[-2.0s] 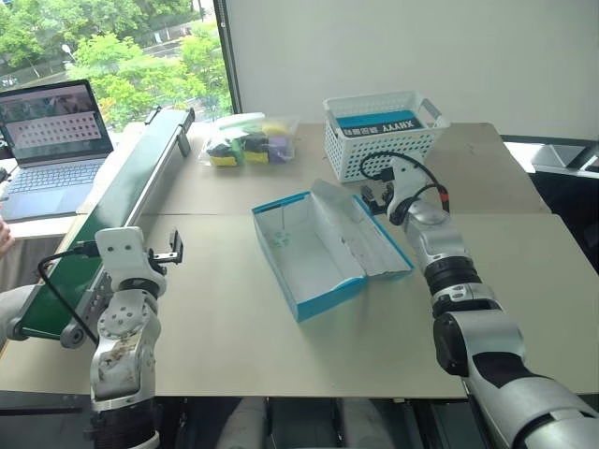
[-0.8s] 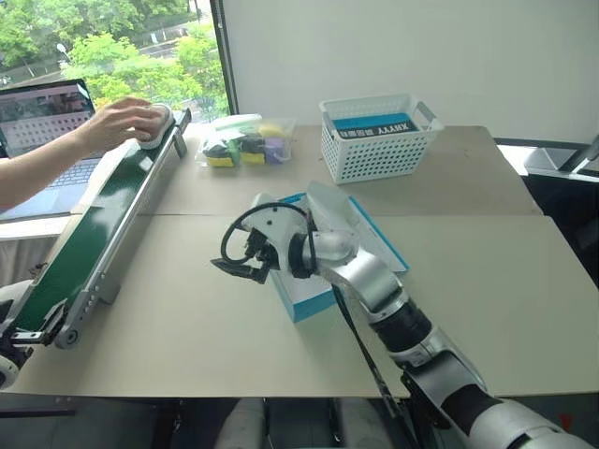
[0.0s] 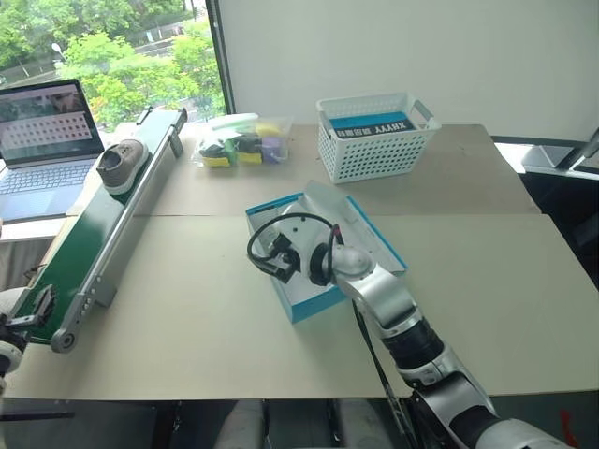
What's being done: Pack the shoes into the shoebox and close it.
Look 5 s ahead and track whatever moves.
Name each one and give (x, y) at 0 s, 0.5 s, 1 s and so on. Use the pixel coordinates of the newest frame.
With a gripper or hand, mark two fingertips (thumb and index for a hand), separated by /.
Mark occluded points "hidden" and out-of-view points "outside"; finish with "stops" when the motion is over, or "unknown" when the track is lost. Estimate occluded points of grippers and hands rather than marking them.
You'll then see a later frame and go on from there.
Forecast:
gray shoe with white sole: (123, 166) (101, 198) (78, 234) (63, 255) (61, 251) (176, 230) (271, 213) (276, 201) (305, 189) (316, 238) (314, 242)
gray shoe with white sole: hidden hidden hidden hidden hidden hidden (21, 202) (34, 220) (36, 224) (35, 225) (20, 220)
left gripper: (0, 292)/(51, 286) (9, 298)/(61, 291) (19, 294)/(70, 291) (27, 286)/(74, 283) (39, 271)/(81, 267) (153, 250)/(189, 248) (247, 234)/(280, 235) (250, 234)/(283, 239) (267, 245)/(303, 264) (268, 244)/(304, 263) (261, 242)/(297, 261)
right gripper: (251, 259)/(266, 244) (252, 254)/(267, 240) (255, 252)/(270, 237) (256, 249)/(272, 234) (256, 246)/(273, 231) (260, 214)/(274, 213) (266, 188)/(277, 198) (277, 186)/(285, 194) (303, 173)/(310, 180) (306, 217)/(315, 219) (299, 209)/(311, 205)
human hand on the left: outside outside outside outside (12, 217)/(6, 208) (7, 217)/(3, 208) (8, 223)/(5, 212) (24, 234)/(24, 214) (20, 235)/(20, 216) (21, 237)/(21, 217) (11, 235)/(9, 218)

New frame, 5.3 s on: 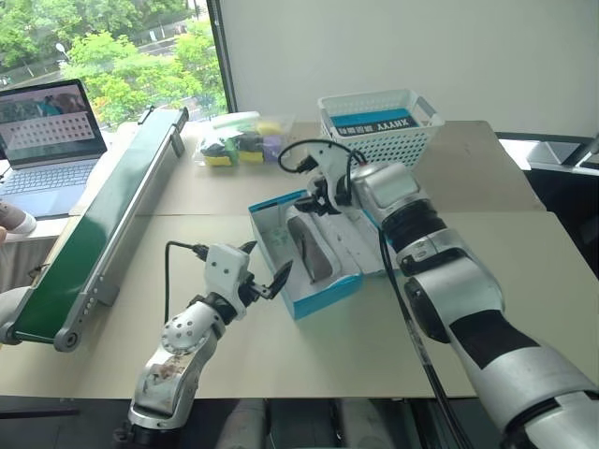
gray shoe with white sole: (11, 217) (52, 139) (135, 115) (142, 137) (130, 162) (112, 194) (90, 229) (69, 265) (119, 230) (195, 196) (254, 186)
left gripper: (256, 241)/(292, 260) (117, 261)/(166, 265) (40, 281)/(95, 279) (28, 284)/(83, 280) (27, 285)/(81, 280) (31, 286)/(85, 281) (38, 286)/(93, 284) (45, 286)/(101, 287) (99, 261)/(145, 262) (174, 237)/(213, 236) (227, 230)/(267, 229)
right gripper: (294, 204)/(309, 197) (272, 203)/(290, 186) (270, 252)/(290, 230) (272, 260)/(292, 240) (273, 258)/(294, 239) (274, 258)/(294, 239) (272, 258)/(294, 239) (270, 258)/(293, 239) (264, 239)/(280, 229) (265, 218)/(276, 216) (272, 195)/(282, 201)
human hand on the left: (5, 234)/(2, 219) (40, 148)/(35, 127) (118, 120)/(121, 96) outside outside outside outside outside outside outside outside

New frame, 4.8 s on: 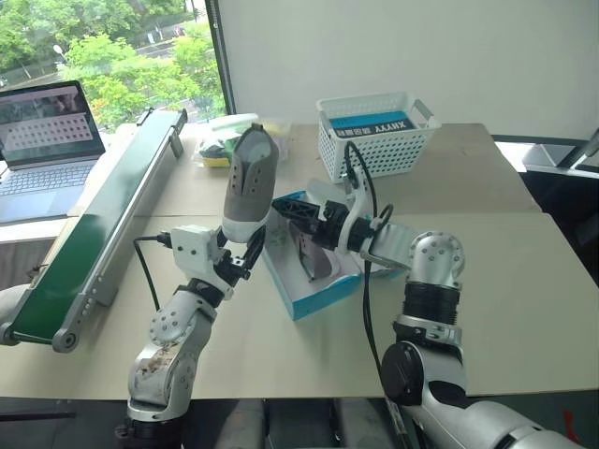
gray shoe with white sole: (250, 183) (259, 191) (266, 191) (274, 181) (300, 183) (298, 247) (292, 255) (289, 259) (293, 258) stops
left gripper: (224, 227)/(264, 226) (231, 234)/(271, 234) (237, 236)/(277, 238) (249, 235)/(289, 250) (232, 247)/(269, 266) (230, 248)/(267, 267) (234, 251)/(271, 270) (243, 247)/(277, 269) (248, 239)/(280, 261) stops
right gripper: (271, 203)/(283, 206) (272, 183)/(280, 194) (271, 188)/(280, 197) (279, 182)/(286, 191) (303, 176)/(311, 181) (294, 236)/(303, 234) (284, 242)/(294, 239) (315, 260)/(325, 255) (378, 306)/(386, 302) (376, 287)/(384, 283) (383, 228)/(391, 225)

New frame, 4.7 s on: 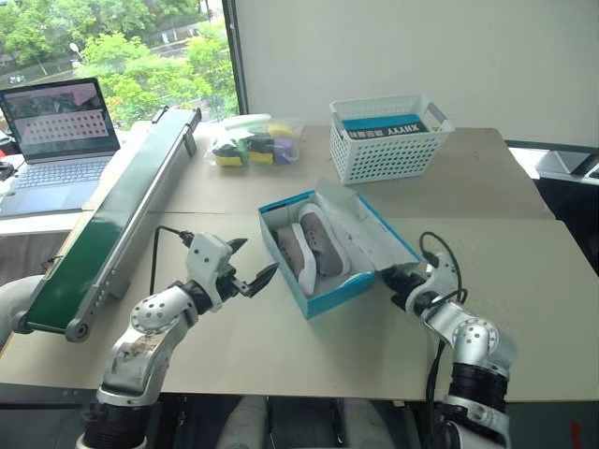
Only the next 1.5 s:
blue shoebox with hinged lid: (332, 247) (322, 238) (304, 250) (306, 250)
left gripper: (248, 239)/(279, 262) (245, 241)/(278, 265) (238, 245)/(271, 268) (234, 243)/(270, 265)
right gripper: (379, 272)/(387, 268) (386, 199)/(395, 196) (289, 208)/(299, 203) (278, 262)/(284, 256)

